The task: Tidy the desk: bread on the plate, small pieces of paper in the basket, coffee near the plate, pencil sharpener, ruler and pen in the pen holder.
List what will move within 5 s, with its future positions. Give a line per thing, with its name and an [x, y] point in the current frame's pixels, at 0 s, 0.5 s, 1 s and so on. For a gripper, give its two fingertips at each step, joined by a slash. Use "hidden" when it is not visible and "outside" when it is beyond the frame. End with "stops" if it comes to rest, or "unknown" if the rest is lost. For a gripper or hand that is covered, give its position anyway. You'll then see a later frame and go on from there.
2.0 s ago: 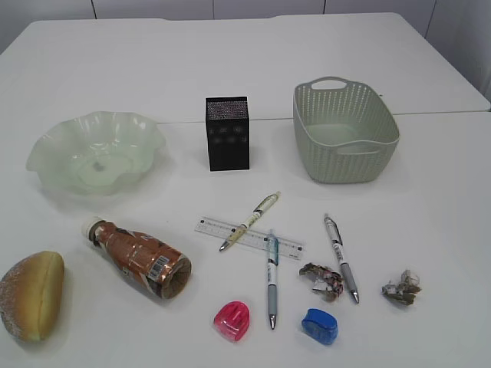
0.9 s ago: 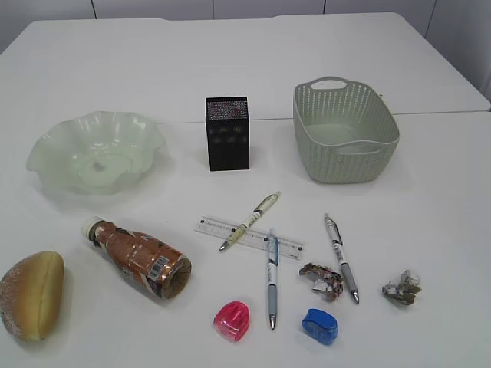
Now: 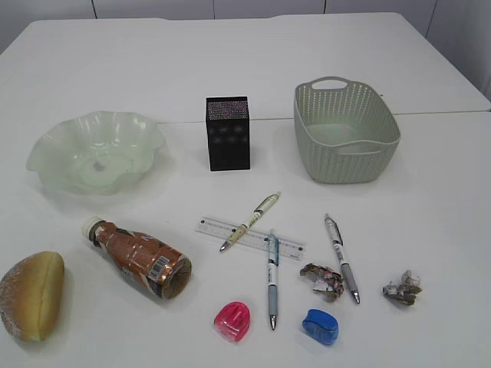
bread roll: [31, 296] [31, 296] [31, 296] [31, 296] [31, 296] [31, 296] [31, 296] [31, 296] [31, 296] [31, 296] [31, 285]
robot's left gripper: outside outside outside outside outside outside outside outside/[5, 247] outside/[51, 265] outside/[55, 275] [3, 289]/[59, 288]
robot's right gripper: outside outside outside [481, 165]/outside [481, 183]/outside [481, 212]/outside [480, 214]/outside [482, 217]/outside stops

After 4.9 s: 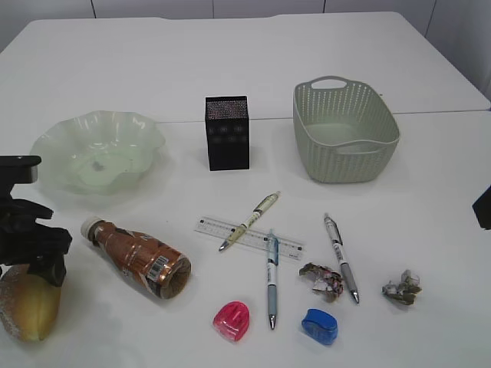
bread roll: [31, 296] [30, 252] [28, 207] [42, 177] [66, 157] [87, 142] [94, 146] [101, 150] stops
robot's left gripper: [1, 283]/[58, 281] [14, 292]/[52, 291] [10, 261]/[43, 258] [28, 106]/[60, 102] [74, 97]/[101, 93] [72, 138]/[109, 134] [46, 129]/[89, 127] outside/[33, 124] outside outside outside
robot's right gripper: [482, 219]/outside [482, 219]/outside [482, 219]/outside [482, 219]/outside [483, 219]/outside [484, 219]/outside [478, 210]/outside [454, 228]/[487, 223] [407, 271]/[437, 263] [395, 295]/[426, 285] [388, 297]/[419, 288]

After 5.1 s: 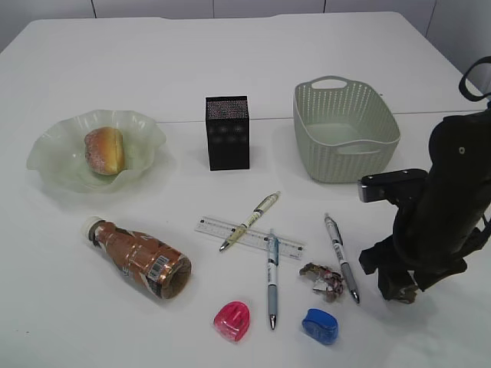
small grey crumpled paper: [402, 288] [400, 290] [400, 293] [392, 251] [363, 156] [341, 84] hidden hidden hidden hidden hidden
robot's right gripper: [387, 296]/[418, 288] [389, 296]/[415, 289] [396, 294]/[407, 291] [396, 272]/[405, 270] [356, 134]/[366, 134] [331, 87]/[340, 87] [325, 107]/[360, 105] [321, 139]/[358, 134] [298, 231]/[335, 216] [315, 290]/[350, 271] [298, 287]/[331, 269]

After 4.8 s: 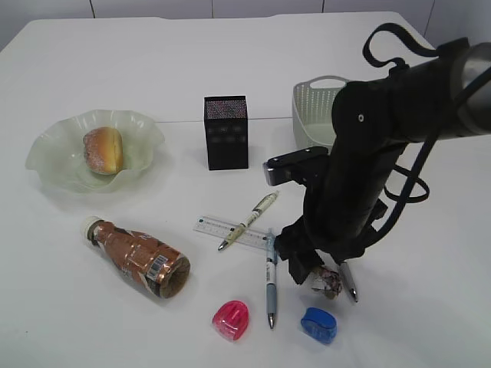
reddish crumpled paper: [322, 281] [321, 282] [319, 283] [315, 271] [309, 229] [323, 150] [339, 108] [336, 129] [333, 150] stops
robot's right gripper: [297, 280]/[331, 262] [299, 291]/[326, 276] [308, 289]/[318, 284] [312, 282]/[312, 282] [308, 242]/[308, 242] [317, 119]/[317, 119] [332, 96]/[336, 95] [325, 130]/[362, 126] [342, 131]/[384, 128] [407, 200]/[456, 192] [426, 220]/[475, 209]

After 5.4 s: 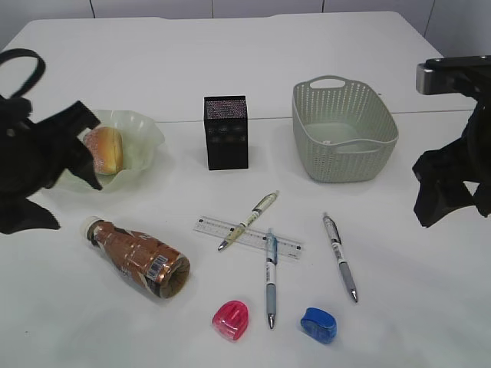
brown coffee bottle: [140, 258] [140, 258] [140, 258] [140, 258] [140, 258] [140, 258] [140, 258] [118, 249] [68, 229] [56, 208] [57, 186]
robot's left gripper: [56, 220]/[93, 187] [109, 251]/[143, 208] [91, 258]/[123, 215] [98, 263]/[129, 222] [106, 269]/[135, 229] [115, 270]/[141, 232] [119, 263]/[138, 236] [110, 239]/[137, 225] [65, 217]/[90, 229] [59, 206]/[84, 219] [49, 173]/[76, 181]
robot's right gripper: [424, 219]/[474, 209] [424, 219]/[474, 209] [423, 218]/[473, 208] [421, 215]/[471, 206] [420, 213]/[469, 203] [420, 213]/[469, 203] [420, 213]/[469, 203] [422, 212]/[472, 202] [425, 213]/[474, 202] [432, 222]/[481, 211] [435, 226]/[484, 214]

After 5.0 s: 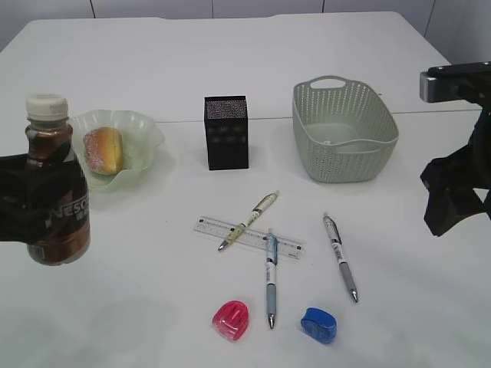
brown coffee bottle: [57, 184] [81, 152] [125, 189] [117, 195] [121, 192] [124, 189] stops
robot's left gripper: [49, 167]/[76, 174] [72, 136]/[98, 142] [123, 175]/[145, 181] [116, 185]/[137, 189] [123, 179]/[147, 183] [114, 164]/[147, 170] [97, 101]/[134, 109] [4, 97]/[45, 100] outside/[10, 202] outside outside
robot's right gripper: [436, 227]/[485, 215] [441, 226]/[489, 212] [444, 224]/outside [444, 221]/outside [443, 220]/outside [443, 220]/outside [443, 220]/outside [441, 220]/[489, 206] [435, 221]/[484, 208] [434, 221]/[483, 208] [428, 221]/[478, 210]

